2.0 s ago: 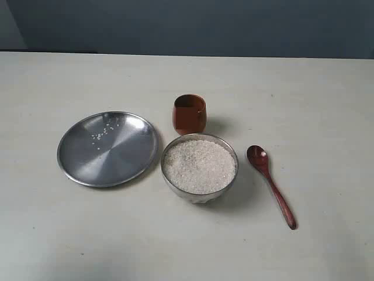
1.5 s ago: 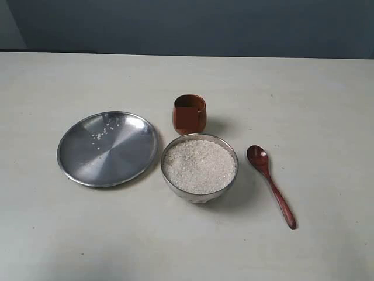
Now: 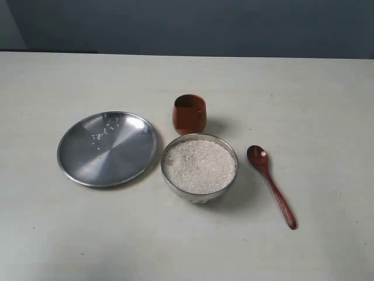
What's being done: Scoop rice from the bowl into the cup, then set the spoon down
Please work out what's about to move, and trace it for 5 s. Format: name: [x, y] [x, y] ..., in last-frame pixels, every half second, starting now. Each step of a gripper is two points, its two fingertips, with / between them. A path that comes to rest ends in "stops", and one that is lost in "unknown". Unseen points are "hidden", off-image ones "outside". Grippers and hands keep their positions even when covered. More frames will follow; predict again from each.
left gripper: outside outside outside [18, 121]/[13, 109] [39, 143]/[36, 131] [53, 161]/[52, 151] [59, 167]/[59, 158] stops
right gripper: outside outside outside [332, 131]/[342, 118] [299, 155]/[313, 149] [276, 179]/[288, 173] [263, 199]/[276, 190] [256, 218]/[271, 202] [258, 220]/[272, 203] [260, 222]/[274, 204] [261, 224]/[275, 205]

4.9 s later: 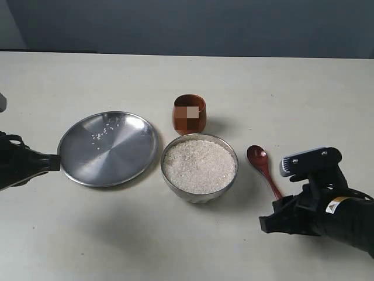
red-brown wooden spoon: [272, 185] [272, 185] [273, 185] [265, 163] [241, 116] [241, 64] [298, 41] [323, 45] [320, 39] [308, 35] [284, 44]
right gripper: [261, 224]/[275, 205] [258, 223]/[274, 204] [256, 221]/[275, 203] [251, 204]/[269, 183] [238, 167]/[250, 142] [243, 133]/[252, 95] [290, 121]/[309, 72] [309, 124]/[334, 74] [301, 115]/[327, 67] [287, 110]/[311, 61] [272, 122]/[288, 70]

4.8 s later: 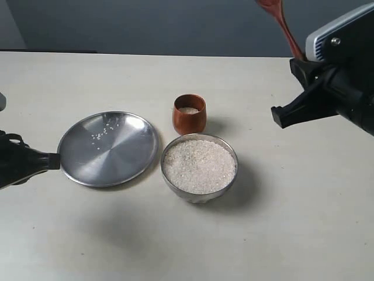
red-brown wooden spoon: [292, 40] [271, 51] [251, 61] [240, 76] [244, 97] [241, 117] [235, 137] [228, 156] [221, 163] [216, 161] [215, 152]
right gripper: [276, 117]/[295, 65] [265, 130]/[278, 77] [255, 143]/[262, 89] [254, 156]/[255, 103] [267, 170]/[264, 119] [270, 182]/[264, 135] [265, 193]/[257, 149] [261, 205]/[251, 164] [246, 215]/[241, 169] [226, 222]/[231, 166] [222, 209]/[230, 158]

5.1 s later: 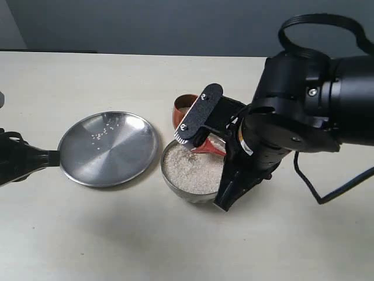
red-brown wooden spoon: [215, 150] [210, 140] [208, 115] [214, 97] [219, 89] [218, 95] [212, 100] [209, 102] [205, 101] [140, 102] [111, 114]
right gripper: [221, 206]/[230, 157] [206, 193]/[224, 147] [200, 169]/[219, 123] [207, 146]/[224, 104] [215, 137]/[229, 94] [219, 145]/[229, 99] [220, 149]/[225, 103] [226, 151]/[225, 105] [220, 152]/[220, 107] [124, 132]/[146, 106] [81, 134]/[111, 116]

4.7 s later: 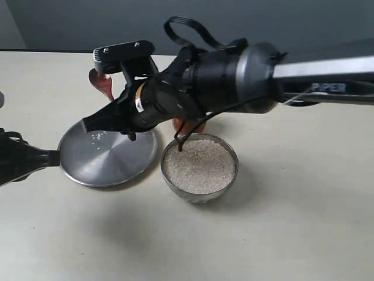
red-brown wooden spoon: [113, 102] [110, 120] [107, 138] [106, 146] stops
right gripper: [85, 125]/[115, 106] [80, 138]/[110, 121] [74, 152]/[104, 137] [107, 156]/[137, 137] [172, 151]/[203, 123] [236, 146]/[269, 109] [310, 156]/[340, 124] [317, 152]/[345, 123] [352, 131]/[368, 109] outside outside

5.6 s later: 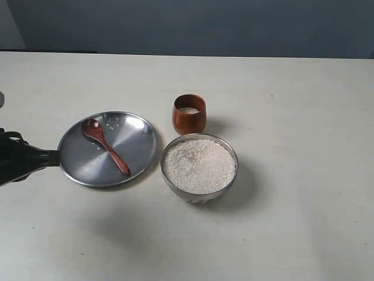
left gripper: [59, 163]/[59, 154] [59, 163]/[59, 154] [59, 163]/[59, 154] [59, 163]/[59, 154] [59, 163]/[59, 154] [59, 163]/[59, 154] [59, 163]/[59, 154] [51, 162]/[45, 149] outside outside outside

